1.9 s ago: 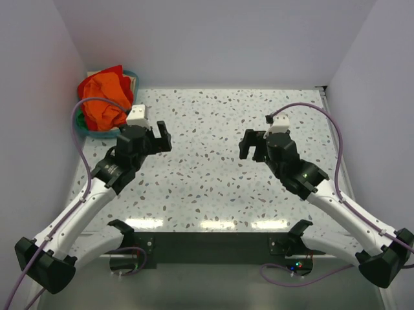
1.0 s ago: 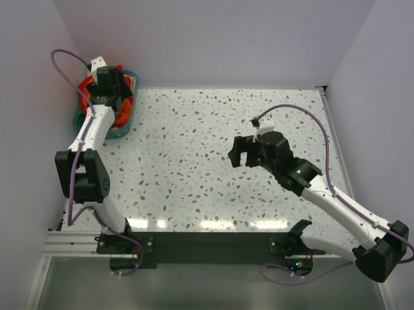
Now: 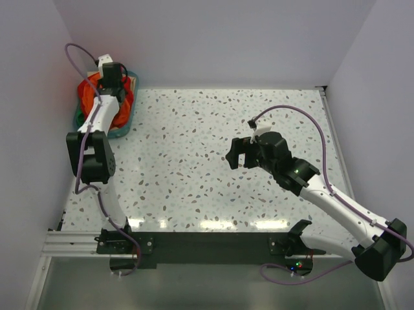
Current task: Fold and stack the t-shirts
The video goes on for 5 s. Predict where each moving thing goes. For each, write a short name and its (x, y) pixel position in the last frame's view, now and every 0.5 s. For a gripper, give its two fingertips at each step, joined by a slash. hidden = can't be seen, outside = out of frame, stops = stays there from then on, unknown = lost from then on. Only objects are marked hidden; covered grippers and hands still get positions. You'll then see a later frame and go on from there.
orange t-shirt: (105, 100) (117, 95) (178, 126) (209, 141) (213, 143) (214, 143) (217, 143) (215, 140) (215, 134) (208, 84) (206, 117)
robot's left gripper: (115, 93)/(115, 93) (97, 53)/(97, 53) (180, 72)/(180, 72) (208, 106)/(221, 106) (161, 146)/(173, 142) (164, 155)/(175, 151) (168, 151)/(168, 151) (150, 131)/(150, 131) (148, 111)/(148, 111) (139, 33)/(139, 33) (129, 77)/(129, 77)
robot's right gripper: (226, 156)/(247, 151) (224, 153)/(245, 148) (229, 146)/(250, 141) (227, 152)/(249, 150) (224, 173)/(242, 172) (210, 174)/(227, 171) (226, 174)/(226, 174) (261, 158)/(261, 158) (261, 147)/(261, 147) (278, 46)/(278, 46) (285, 103)/(285, 103)

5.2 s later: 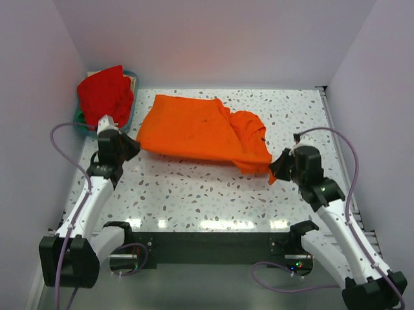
orange t-shirt: (204, 133) (210, 154) (210, 154) (209, 154) (207, 154) (206, 155) (205, 155) (205, 155) (206, 149) (209, 135) (209, 113)
robot's left gripper: (137, 144)/(138, 143) (130, 181)/(139, 170) (141, 191)/(150, 182) (148, 186)/(148, 186) (134, 185)/(134, 185) (132, 183)/(132, 183) (132, 183)/(132, 183) (134, 183)/(134, 183) (127, 150)/(127, 150) (92, 99)/(92, 99) (112, 71)/(112, 71)
robot's right gripper: (270, 165)/(270, 165) (259, 185)/(273, 189) (267, 171)/(281, 177) (274, 164)/(288, 171) (268, 164)/(279, 169) (269, 164)/(281, 170) (273, 179)/(282, 184) (271, 183)/(273, 185) (286, 139)/(286, 139) (324, 105)/(324, 105) (304, 67)/(304, 67)

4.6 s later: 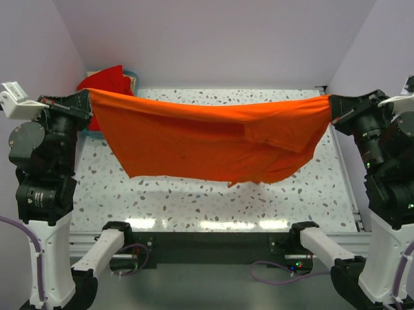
orange t-shirt: (211, 138) (208, 103) (210, 87) (215, 107) (215, 130) (215, 130) (215, 130) (215, 130) (214, 133) (214, 141) (212, 138)
robot's left gripper: (87, 89)/(87, 89) (121, 60)/(121, 60) (120, 33)/(120, 33) (137, 122)/(137, 122) (138, 169)/(144, 162) (135, 167)/(141, 160) (136, 163)/(141, 158) (137, 160)/(139, 158) (137, 163)/(137, 163) (133, 175)/(133, 175) (134, 160)/(134, 160)
robot's right gripper: (332, 94)/(332, 94) (292, 54)/(292, 54) (292, 32)/(292, 32) (282, 120)/(284, 121) (272, 159)/(282, 165) (260, 179)/(271, 184) (257, 184)/(267, 188) (258, 187)/(260, 188) (261, 186)/(261, 186) (266, 194)/(266, 194) (263, 175)/(263, 175)

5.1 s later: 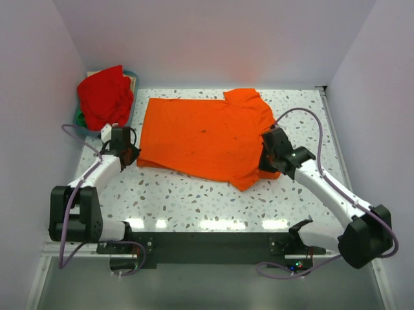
orange t-shirt: (211, 136) (211, 131) (211, 129) stops
robot's left gripper: (135, 155)/(135, 155) (139, 142)/(139, 142) (139, 134)/(139, 134) (140, 132)/(140, 132) (140, 130)/(140, 130) (140, 133)/(143, 130) (137, 136)/(143, 130) (139, 139)/(146, 133) stops
robot's right gripper: (261, 166)/(261, 166) (260, 143)/(260, 143) (263, 136)/(263, 136) (266, 131)/(266, 131) (265, 126)/(265, 126) (260, 119)/(268, 122) (251, 137)/(261, 140) (245, 143)/(254, 146) (246, 139)/(249, 140) (245, 130)/(245, 130) (237, 117)/(241, 119)

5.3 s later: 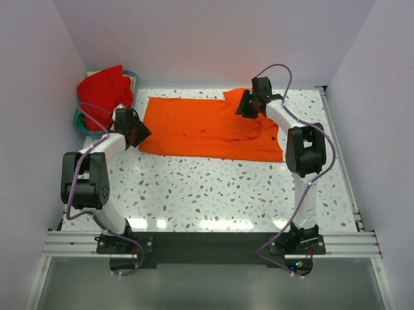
robot's left gripper: (143, 139)/(150, 133) (143, 139)/(150, 133) (144, 138)/(151, 132) (144, 139)/(151, 133) (144, 139)/(152, 133) (144, 139)/(152, 133) (145, 139)/(152, 133) (145, 139)/(152, 133) (135, 144)/(142, 137) (136, 155)/(143, 148) (137, 155)/(142, 149)
robot's right gripper: (237, 113)/(243, 115) (253, 140)/(257, 141) (252, 137)/(256, 137) (245, 121)/(250, 122) (240, 121)/(248, 122) (231, 127)/(238, 127) (231, 126)/(234, 126) (225, 128)/(230, 128) (239, 122)/(250, 124) (265, 156)/(273, 161) (267, 157)/(275, 163)

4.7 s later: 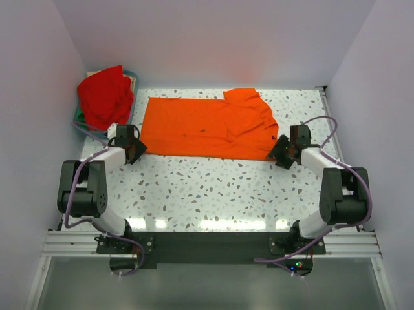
orange t-shirt: (211, 127) (211, 127) (211, 127) (213, 134) (213, 150) (211, 160) stops
robot's left gripper: (136, 157)/(143, 149) (137, 154)/(141, 150) (140, 149)/(140, 149) (135, 157)/(135, 157) (129, 174)/(129, 174) (121, 177)/(129, 166) (130, 135)/(139, 130) (140, 121)/(147, 118) (144, 125)/(149, 124) stops
robot's right gripper: (267, 157)/(275, 163) (270, 157)/(277, 163) (275, 159)/(276, 160) (285, 158)/(285, 158) (289, 175)/(289, 175) (281, 174)/(294, 185) (262, 124)/(274, 129) (251, 111)/(261, 113) (251, 109)/(261, 111) (248, 115)/(258, 116) (250, 116)/(252, 116)

